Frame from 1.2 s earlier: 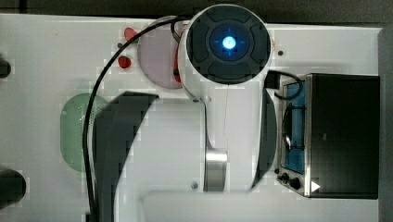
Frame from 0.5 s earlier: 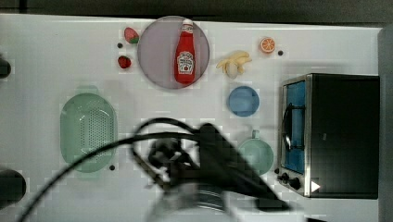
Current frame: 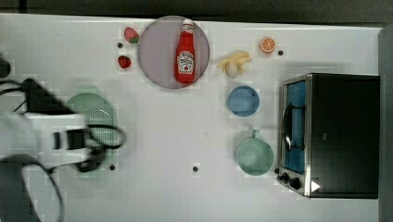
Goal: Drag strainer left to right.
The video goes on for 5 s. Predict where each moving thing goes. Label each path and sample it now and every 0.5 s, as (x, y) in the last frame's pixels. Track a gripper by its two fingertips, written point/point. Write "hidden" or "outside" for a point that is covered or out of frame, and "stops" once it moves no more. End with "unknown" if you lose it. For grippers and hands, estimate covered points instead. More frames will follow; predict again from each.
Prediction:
green oval strainer: (88, 132) (88, 132) (88, 132) (91, 133) (94, 134) (110, 134) (140, 134) (165, 132) (189, 131) (208, 131) (212, 132)
gripper: (90, 152)/(58, 126) (63, 164)/(50, 135) (75, 148)/(72, 120) (109, 149)/(110, 125) (107, 145)/(108, 120) (125, 146)/(127, 121) (151, 149)/(154, 124) (181, 143)/(182, 119) (203, 141)/(204, 117) (226, 144)/(227, 121) (224, 146)/(219, 122)

